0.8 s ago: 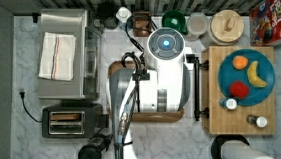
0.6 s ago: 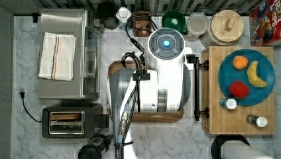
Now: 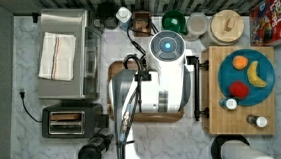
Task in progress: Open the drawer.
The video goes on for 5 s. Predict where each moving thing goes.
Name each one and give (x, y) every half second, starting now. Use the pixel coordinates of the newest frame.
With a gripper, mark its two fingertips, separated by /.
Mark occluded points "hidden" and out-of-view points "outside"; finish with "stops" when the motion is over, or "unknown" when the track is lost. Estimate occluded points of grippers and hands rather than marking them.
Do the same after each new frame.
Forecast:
gripper: (168, 80)/(151, 66) (175, 87)/(155, 79) (189, 92)/(168, 89) (203, 94)/(182, 92) (207, 90)/(186, 90) (208, 86)/(189, 86) (206, 84)/(187, 84) (206, 84)/(187, 83) (204, 88)/(186, 88) (202, 92)/(184, 92) (201, 92)/(183, 91)

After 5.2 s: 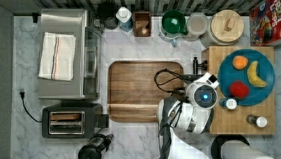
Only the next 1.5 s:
wooden drawer with black handle: (233, 90) (225, 90) (213, 90) (194, 90)
gripper: (200, 90)/(182, 89) (196, 91)/(178, 87) (175, 88)/(159, 84) (155, 87)/(139, 84)

